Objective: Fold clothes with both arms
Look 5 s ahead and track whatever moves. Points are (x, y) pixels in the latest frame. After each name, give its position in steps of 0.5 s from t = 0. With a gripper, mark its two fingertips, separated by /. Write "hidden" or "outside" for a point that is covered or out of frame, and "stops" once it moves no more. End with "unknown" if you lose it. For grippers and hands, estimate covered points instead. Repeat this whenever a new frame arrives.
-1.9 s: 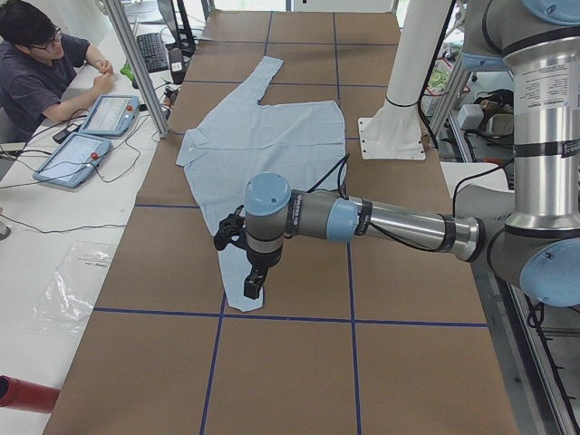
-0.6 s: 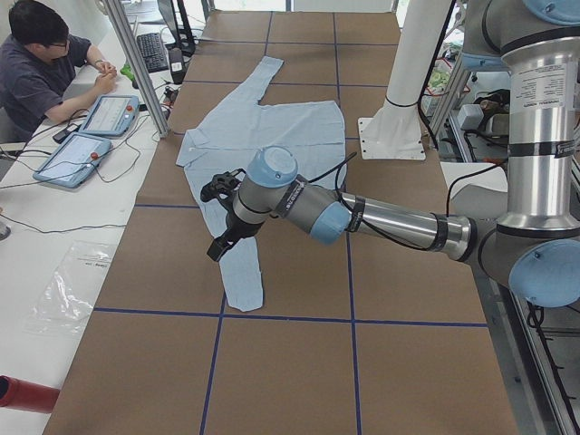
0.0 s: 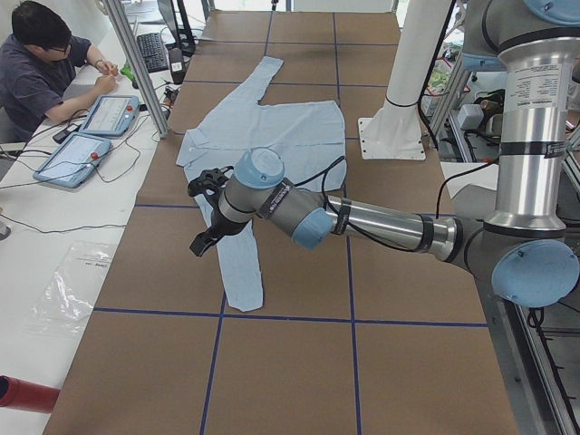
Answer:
robot's right gripper: (273, 12)/(273, 5) (269, 41)/(272, 35) (272, 56)/(275, 49) (272, 60)/(274, 54) (272, 61)/(274, 56) (273, 62)/(274, 58) (273, 60)/(273, 60) (264, 56)/(264, 56) (240, 57)/(240, 57) (237, 88)/(237, 88) (241, 121)/(241, 121)

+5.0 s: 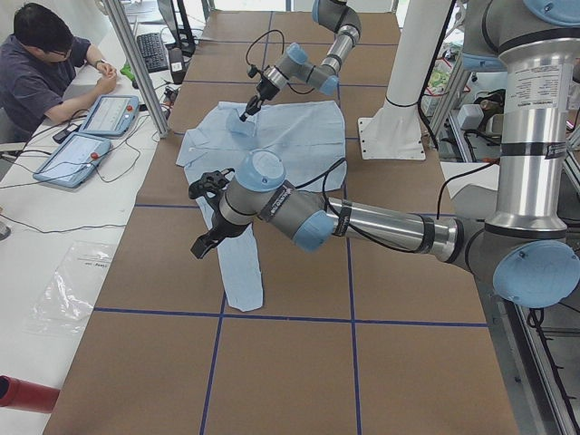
robot's left gripper: (200, 255)/(227, 236) (200, 255)/(227, 236) (199, 256)/(226, 237) (193, 258)/(218, 238) (207, 275)/(225, 251) (223, 297)/(235, 274) (241, 306)/(250, 286) (250, 305)/(260, 285) (254, 306)/(263, 286) (255, 307)/(264, 289) (257, 307)/(263, 292)
robot's right gripper: (241, 121)/(241, 121) (248, 133)/(248, 133) (249, 133)/(250, 124) (232, 103)/(237, 93) (229, 66)/(233, 57) (236, 42)/(236, 34) (241, 39)/(242, 30) stops

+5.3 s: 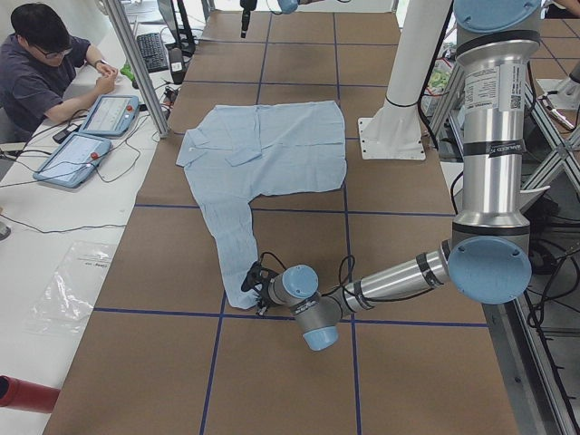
light blue shirt: (259, 169) (260, 165) (260, 161) (261, 156) (262, 153) stops
robot's left gripper: (259, 300)/(260, 298) (255, 283)/(256, 282) (241, 235)/(241, 234) (223, 172)/(223, 171) (233, 123)/(233, 122) (248, 101)/(248, 101) (265, 108)/(267, 98) (270, 118)/(278, 100) (279, 139)/(287, 121) (298, 165)/(303, 147) (319, 187)/(321, 169)
robot's right gripper: (243, 38)/(243, 30) (243, 38)/(244, 30) (243, 38)/(244, 30) (243, 39)/(244, 30) (243, 39)/(244, 30) (243, 39)/(244, 31) (243, 39)/(244, 31) (247, 44)/(248, 36) (269, 60)/(272, 52) (295, 68)/(298, 60) (301, 71)/(304, 63)

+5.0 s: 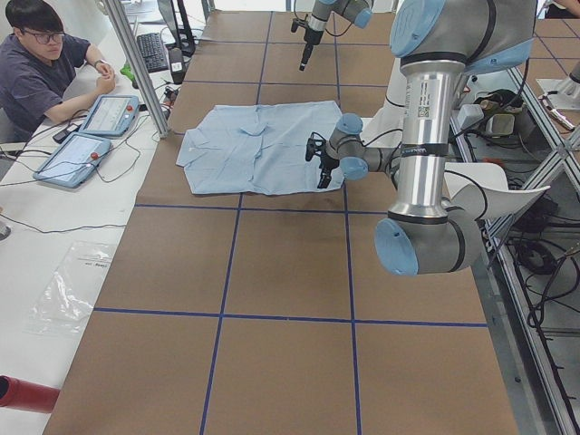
robot's left gripper: (319, 187)/(321, 169) (329, 193)/(330, 176) (333, 188)/(333, 182) (333, 187)/(334, 183) (335, 188)/(336, 183) (336, 187)/(336, 184) (336, 178)/(336, 178) (336, 170)/(336, 170) stops
robot's right gripper: (301, 71)/(304, 63) (302, 72)/(304, 64) (302, 72)/(304, 64) (302, 73)/(305, 64) (302, 73)/(305, 65) (303, 74)/(306, 66) (308, 79)/(310, 71) (319, 92)/(322, 85) (325, 101)/(326, 95) (328, 102)/(329, 96) (332, 103)/(332, 98)

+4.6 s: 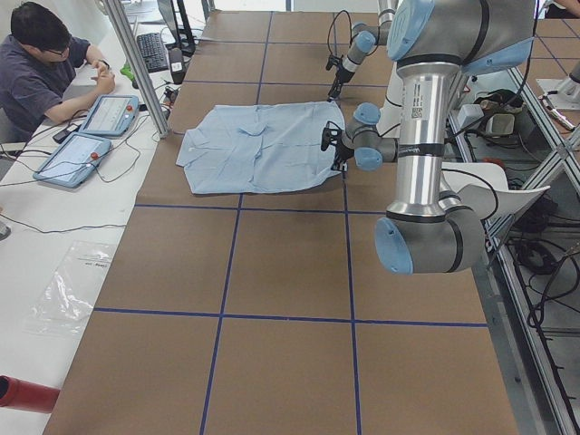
light blue shirt: (264, 149) (264, 149) (264, 148) (264, 148) (265, 147) (273, 138) (281, 131) (283, 131) (275, 136) (266, 140) (262, 142)
robot's left gripper: (333, 169)/(333, 169) (332, 168)/(332, 168) (332, 168)/(332, 168) (332, 168)/(332, 168) (333, 167)/(333, 167) (336, 154)/(336, 154) (356, 125)/(356, 125) (341, 112)/(341, 112) (297, 109)/(297, 109) (266, 129)/(266, 129) (247, 156)/(247, 156)
robot's right gripper: (328, 102)/(329, 96) (332, 103)/(333, 99) (333, 104)/(334, 102) (333, 104)/(333, 102) (332, 101)/(332, 101) (333, 88)/(333, 88) (346, 57)/(346, 57) (336, 47)/(336, 47) (299, 49)/(299, 49) (273, 67)/(273, 67) (259, 80)/(259, 80)

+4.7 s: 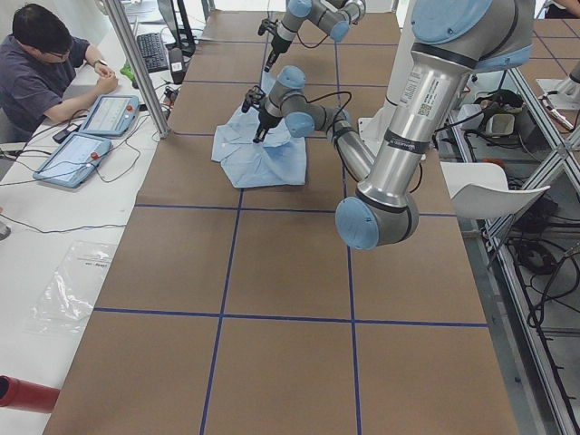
light blue shirt: (263, 142) (262, 143) (261, 143) (260, 143) (260, 144) (260, 144) (260, 144) (260, 144) (259, 146) (257, 148) (249, 159)
robot's left gripper: (256, 141)/(256, 141) (242, 166)/(242, 166) (232, 171)/(232, 171) (227, 173)/(227, 173) (226, 175)/(232, 165) (248, 179)/(257, 162) (285, 184)/(292, 166) (291, 185)/(295, 171) (290, 178)/(292, 172) (280, 182)/(280, 181) (232, 202)/(232, 202)
robot's right gripper: (266, 72)/(266, 72) (256, 87)/(256, 87) (251, 86)/(251, 86) (249, 84)/(249, 84) (246, 88)/(250, 81) stops

